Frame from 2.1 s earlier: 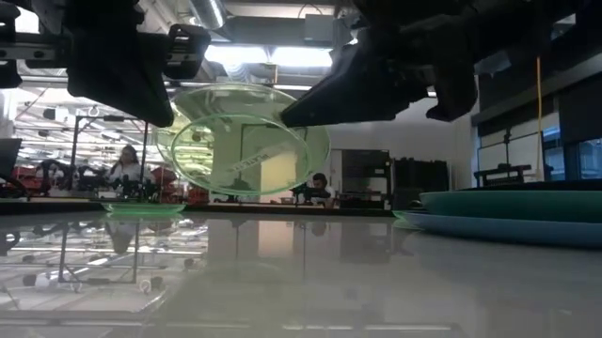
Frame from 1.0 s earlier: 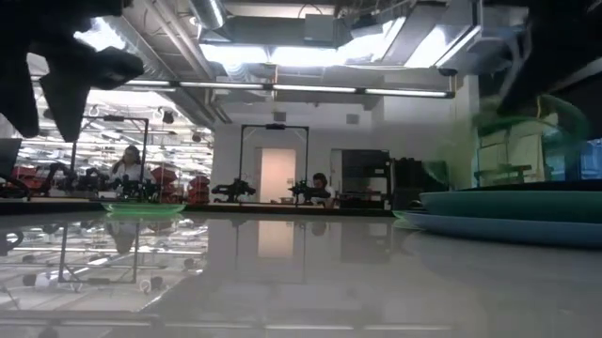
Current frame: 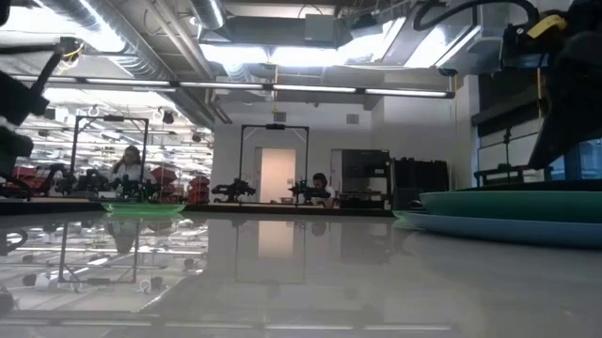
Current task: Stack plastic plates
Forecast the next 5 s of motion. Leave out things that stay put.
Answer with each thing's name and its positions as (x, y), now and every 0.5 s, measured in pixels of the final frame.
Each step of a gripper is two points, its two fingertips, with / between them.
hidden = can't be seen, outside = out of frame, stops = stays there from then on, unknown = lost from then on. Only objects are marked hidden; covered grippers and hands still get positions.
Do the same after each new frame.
translucent pink plate: hidden hidden (4, 183) (54, 189) (117, 197) (181, 205) (198, 149) (286, 152) (384, 105) hidden hidden
robot's left gripper: outside outside outside (117, 173)/(117, 173) (190, 166)/(190, 166) (195, 197)/(195, 197) (204, 198)/(200, 195) (192, 154)/(187, 151) (186, 142)/(179, 139) (187, 141)/(180, 139) (194, 134)/(188, 131)
robot's right gripper: (543, 156)/(540, 158) (546, 157)/(543, 159) (480, 60)/(469, 79) (389, 4)/(358, 6) (282, 87)/(264, 67) (279, 168)/(266, 149) (276, 170)/(275, 169) (329, 154)/(329, 154) (454, 79)/(454, 79) (544, 117)/(544, 117) (581, 149)/(576, 148)

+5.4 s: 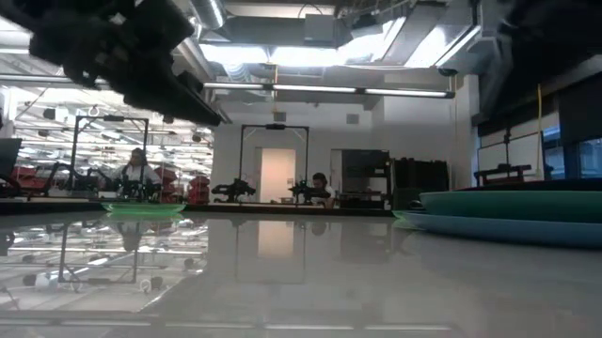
translucent green plate: (435, 217) (435, 217) (435, 217) (435, 216) (432, 202) (440, 159) (497, 141) (536, 150) hidden hidden hidden
robot's left gripper: (219, 121)/(211, 118) (217, 134)/(212, 131) (210, 131)/(204, 127) (208, 134)/(201, 130) (206, 135)/(199, 131) (200, 139)/(191, 135) (206, 137)/(198, 131) (209, 137)/(199, 131) (210, 150)/(206, 150) (167, 168)/(170, 173) (155, 196)/(158, 202)
robot's right gripper: (495, 107)/(491, 102) (413, 153)/(419, 146) (406, 201)/(415, 198) (406, 217)/(411, 214) (402, 193)/(403, 193) (421, 114)/(422, 114) (517, 78)/(517, 78) (541, 115)/(539, 117) (478, 84)/(476, 88) (473, 77)/(470, 82) (468, 75)/(467, 79)

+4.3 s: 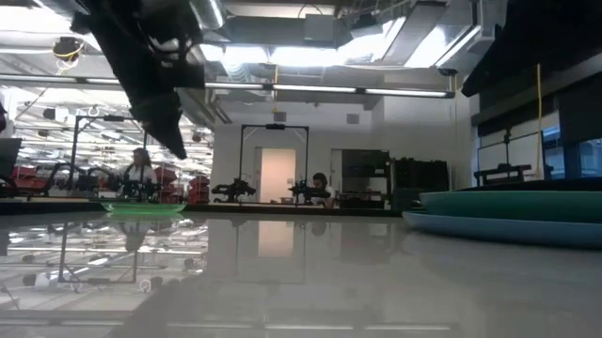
translucent green plate: (143, 207) (143, 207) (143, 207) (143, 207) (148, 207) (186, 207) (225, 206) (243, 192) (255, 177) (301, 136) (495, 137)
robot's left gripper: (183, 154)/(184, 157) (156, 184)/(159, 190) (158, 205)/(162, 212) (152, 202)/(157, 210) (154, 214)/(154, 214) (181, 208)/(181, 208) (190, 205)/(189, 205) (190, 187)/(190, 187) (204, 178)/(202, 179) (190, 122)/(173, 125) (182, 115)/(164, 116)
robot's right gripper: (473, 77)/(470, 82) (472, 77)/(469, 81) (465, 73)/(465, 77) (465, 73)/(464, 77) (464, 73)/(464, 77) (447, 79)/(448, 82) (362, 106)/(358, 105) (273, 156)/(267, 146) (267, 160)/(267, 159) (305, 105)/(305, 104) (487, 94)/(487, 94)

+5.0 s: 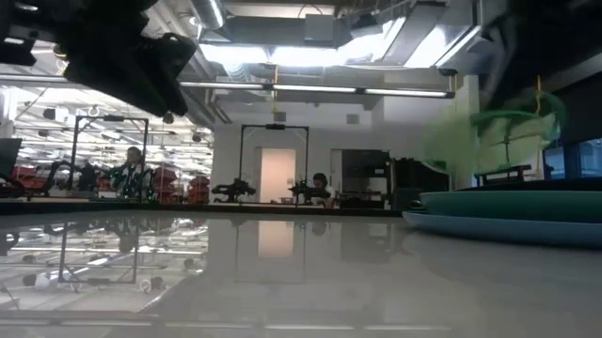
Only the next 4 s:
robot's left gripper: (182, 115)/(164, 116) (191, 108)/(174, 108) (222, 87)/(209, 86) (222, 84)/(217, 82) (183, 92)/(182, 92) (161, 92)/(160, 91) (159, 84)/(159, 84) stops
robot's right gripper: (487, 94)/(487, 94) (519, 161)/(515, 158) (465, 91)/(455, 93) (423, 87)/(420, 91) (437, 65)/(436, 66) (463, 69)/(463, 69) (493, 82)/(492, 82) stops

